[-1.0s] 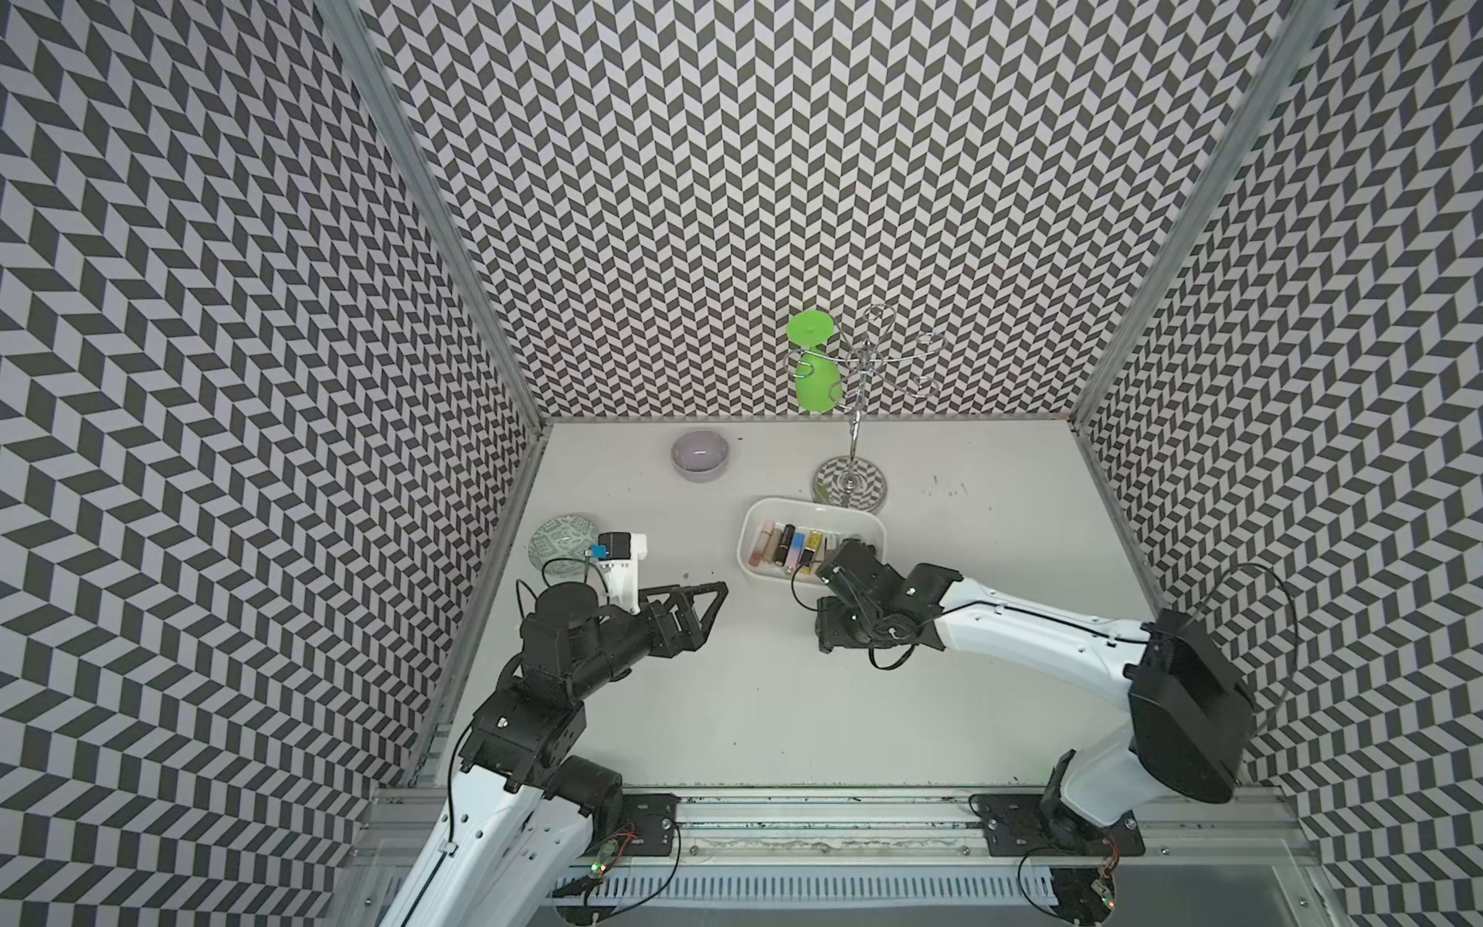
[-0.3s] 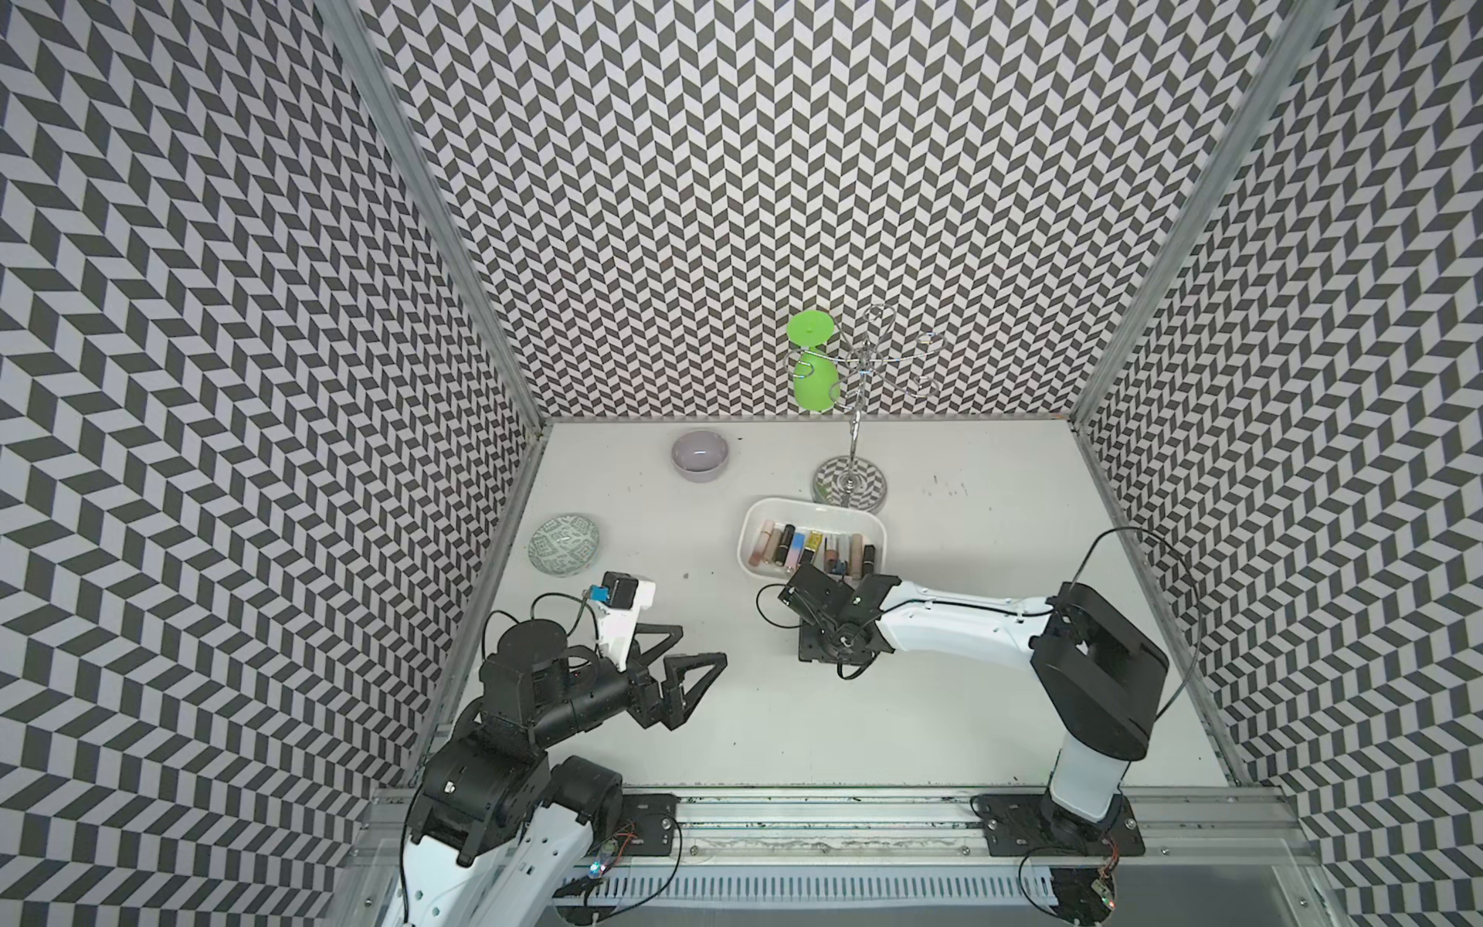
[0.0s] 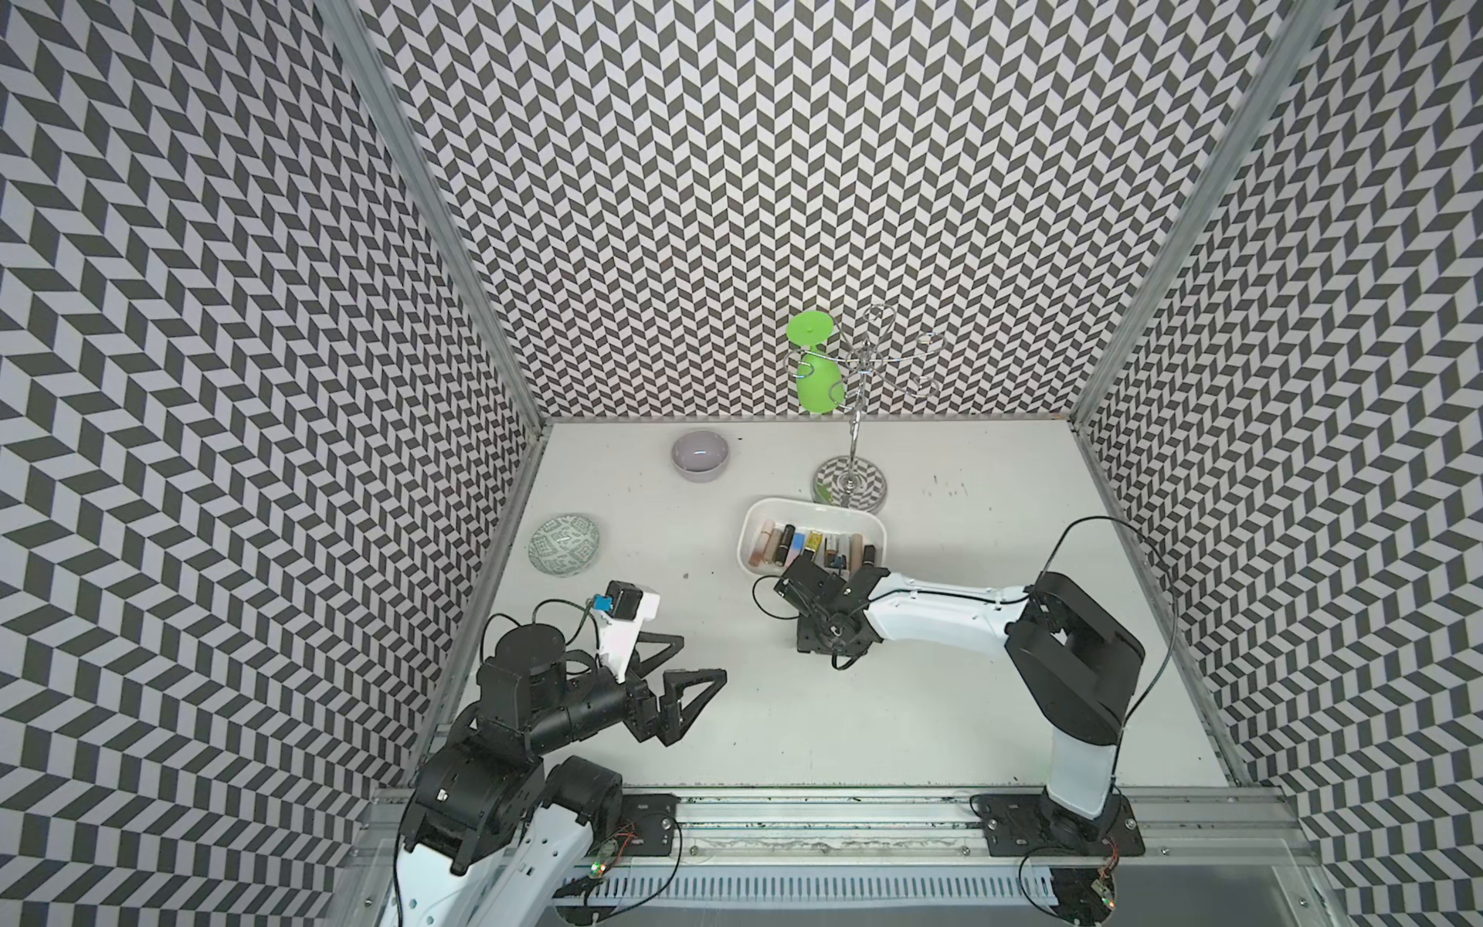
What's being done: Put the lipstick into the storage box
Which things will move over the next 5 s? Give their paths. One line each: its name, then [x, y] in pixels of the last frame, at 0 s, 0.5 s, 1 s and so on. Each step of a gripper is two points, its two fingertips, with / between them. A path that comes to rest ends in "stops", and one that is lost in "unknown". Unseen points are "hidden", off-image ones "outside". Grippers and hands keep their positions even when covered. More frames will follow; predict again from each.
black lipstick: hidden hidden [832, 630] [854, 528] [836, 516] [830, 534] [830, 552] [827, 553] stops
robot's left gripper: [684, 641]/[726, 673] [690, 640]/[729, 675] [702, 640]/[738, 671] [777, 584]/[813, 602] [755, 527]/[799, 520] [764, 541]/[807, 547] [773, 544]/[812, 558] [772, 547]/[810, 563] stops
robot's right gripper: [808, 635]/[839, 639] [819, 627]/[832, 629] [824, 627]/[837, 628] [857, 515]/[868, 517] [827, 516]/[838, 518] [823, 535]/[834, 538] [822, 549]/[832, 553] [826, 549]/[836, 554] [821, 546]/[830, 552] [816, 543]/[835, 553] [804, 543]/[821, 553]

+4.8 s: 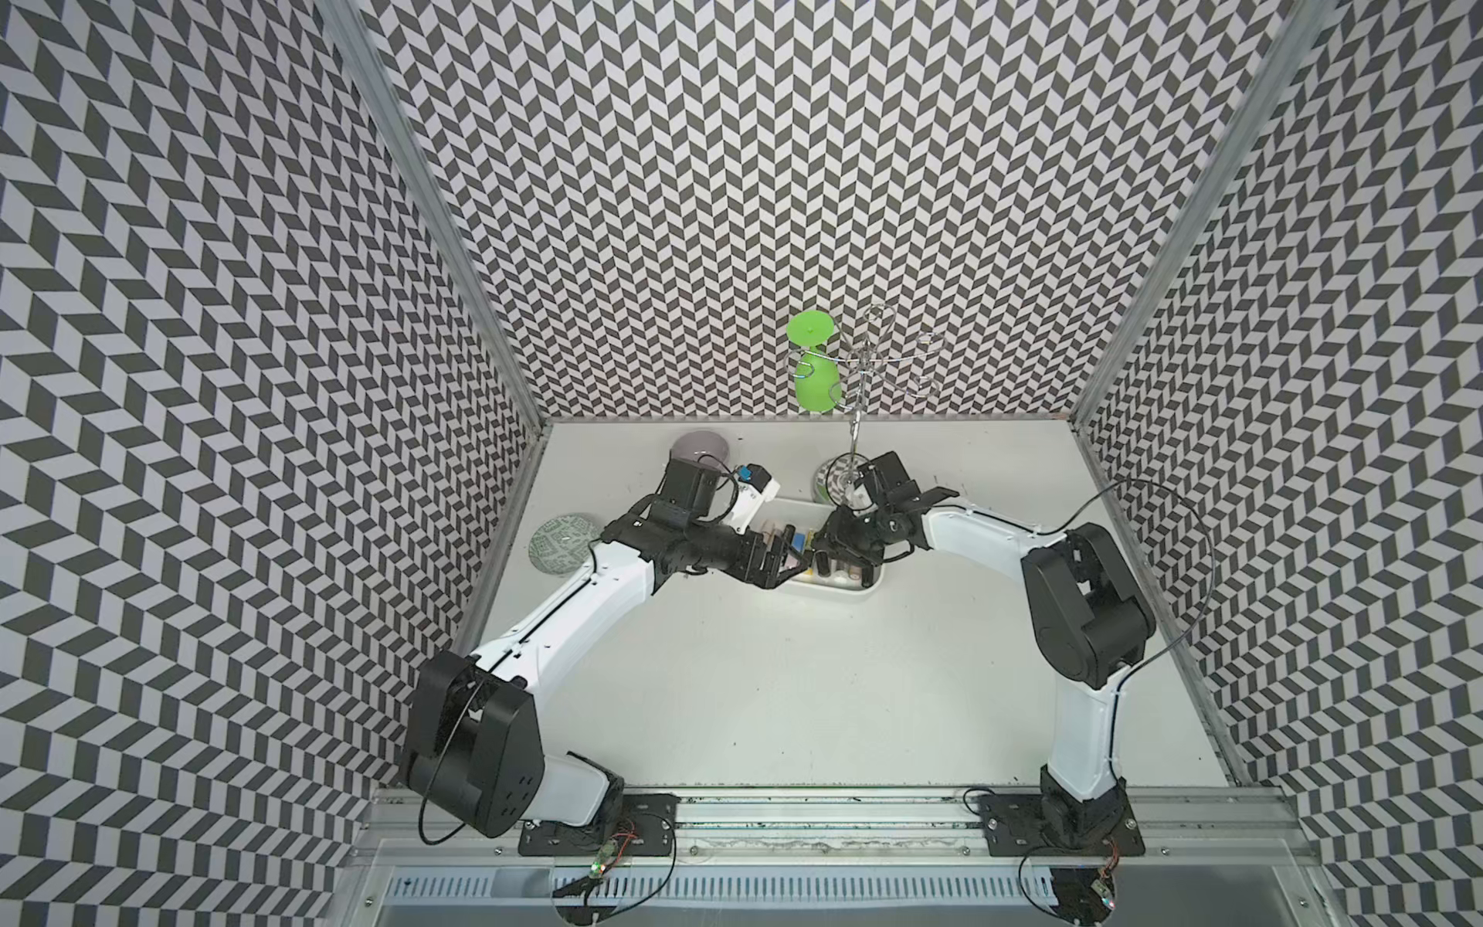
robot's left gripper: [767, 549]/[807, 565] [764, 557]/[805, 574] [760, 561]/[801, 577] [757, 549]/[800, 564] [788, 522]/[823, 559] [707, 527]/[758, 561] [616, 545]/[683, 543] [581, 567]/[648, 557] [575, 556]/[639, 546] [573, 551]/[634, 539] [589, 539]/[648, 533]
robot's right gripper: [811, 543]/[829, 554] [803, 540]/[820, 550] [804, 547]/[820, 556] [804, 511]/[820, 519] [809, 514]/[821, 514] [874, 562]/[898, 532] [942, 535]/[989, 516] [974, 546]/[1024, 542] [987, 525]/[1034, 529] stops

